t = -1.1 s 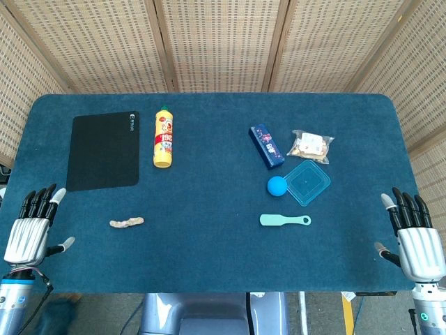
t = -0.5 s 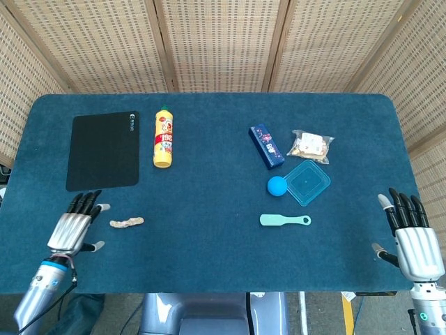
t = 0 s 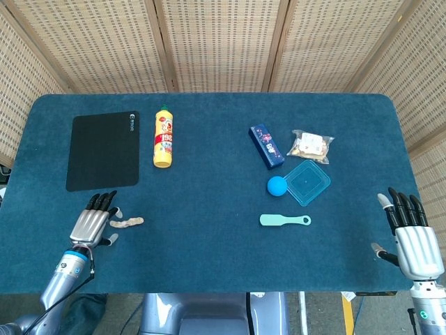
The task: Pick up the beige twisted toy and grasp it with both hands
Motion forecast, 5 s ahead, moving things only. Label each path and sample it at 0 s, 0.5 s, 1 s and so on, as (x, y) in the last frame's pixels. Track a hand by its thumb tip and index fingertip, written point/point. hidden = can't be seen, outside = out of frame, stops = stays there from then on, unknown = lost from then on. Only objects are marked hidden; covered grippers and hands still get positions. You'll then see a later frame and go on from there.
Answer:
beige twisted toy: (127, 223) (127, 223) (127, 223) (127, 224) (127, 223) (130, 220) (160, 216) (206, 213) (237, 214) (246, 220) (247, 222)
left robot hand: (117, 235)/(121, 216) (116, 232)/(119, 220) (117, 230)/(120, 220) (118, 229)/(120, 222) (118, 228)/(119, 222) (121, 225)/(122, 219) (151, 223)/(152, 216) (198, 222)/(199, 215) (228, 224)/(230, 217) (237, 230)/(239, 223) (239, 232)/(240, 225)
right robot hand: (373, 244)/(379, 195) (372, 245)/(378, 195) (372, 246)/(378, 196) (371, 246)/(378, 196) (371, 246)/(377, 196) (370, 247)/(374, 197) (359, 243)/(360, 193) (343, 237)/(339, 186) (307, 230)/(295, 195) (280, 224)/(264, 202) (266, 225)/(251, 208)

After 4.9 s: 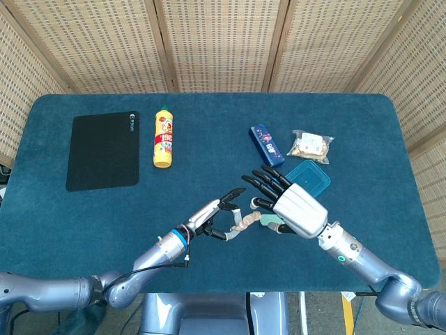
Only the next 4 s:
beige twisted toy: (247, 221) (249, 223) (248, 224) (245, 224) (244, 225) (245, 224) (245, 223) (248, 215) (263, 204)
left robot hand: (238, 231)/(240, 224) (240, 233)/(241, 226) (240, 234)/(240, 227) (240, 235)/(240, 227) (240, 235)/(240, 228) (240, 234)/(240, 228) (239, 232)/(238, 225) (226, 225)/(225, 218) (204, 214)/(204, 208)
right robot hand: (269, 225)/(253, 207) (259, 225)/(247, 211) (258, 224)/(246, 211) (254, 222)/(245, 214) (252, 222)/(244, 216) (253, 222)/(246, 216) (256, 220)/(249, 214) (264, 213)/(258, 207) (278, 203)/(272, 197)

